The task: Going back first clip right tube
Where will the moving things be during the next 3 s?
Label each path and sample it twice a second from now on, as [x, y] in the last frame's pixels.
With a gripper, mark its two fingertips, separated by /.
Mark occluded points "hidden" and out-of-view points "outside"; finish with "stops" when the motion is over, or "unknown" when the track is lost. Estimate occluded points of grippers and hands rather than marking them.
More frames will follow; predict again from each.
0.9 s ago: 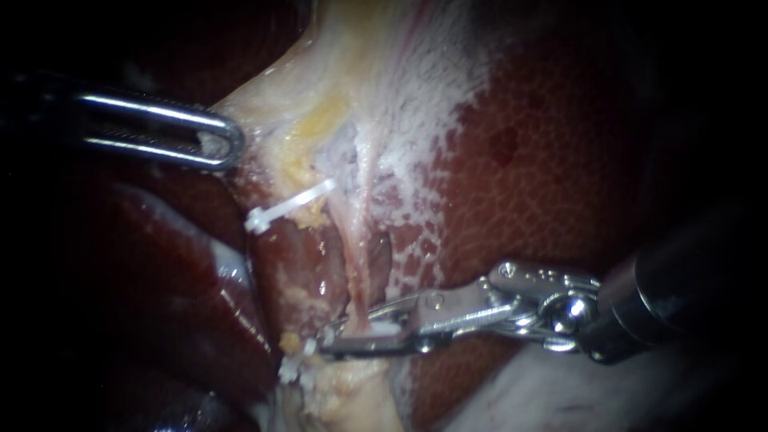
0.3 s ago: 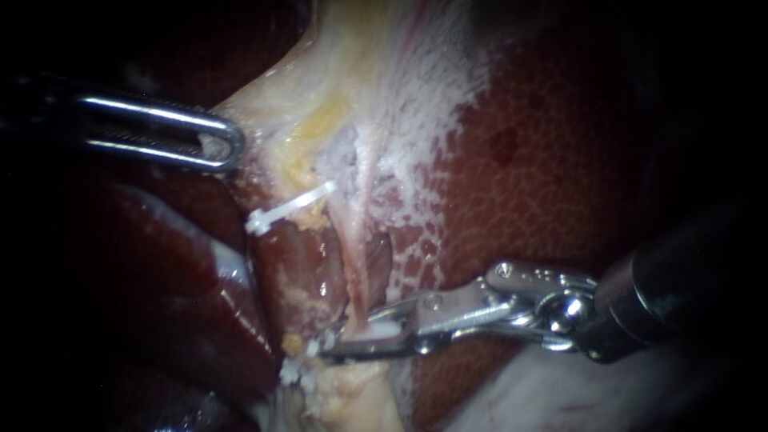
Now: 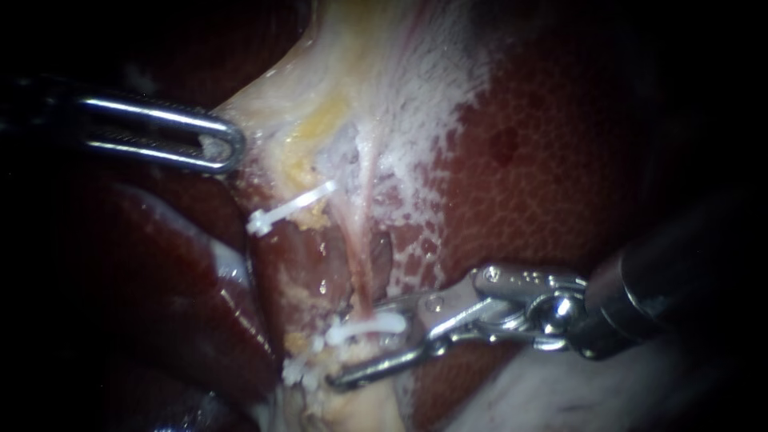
white surgical clip: [366, 326] [365, 323] [366, 322] [369, 320] [372, 319] [378, 320] [383, 320]
pale gallbladder with ducts: [326, 114] [326, 114] [326, 115] [330, 116] [335, 117] [346, 120] [355, 122]
left gripper: [242, 152]/[238, 143] [242, 154]/[238, 144] [241, 157]/[236, 146] [246, 159]/[241, 148] [257, 164]/[252, 153] [294, 183]/[289, 175] [323, 199]/[318, 192]
right gripper: [342, 317]/[330, 384] [352, 299]/[341, 371] [389, 288]/[380, 360] [432, 249]/[432, 326] [467, 219]/[475, 299] [470, 221]/[479, 302] [473, 222]/[482, 304]

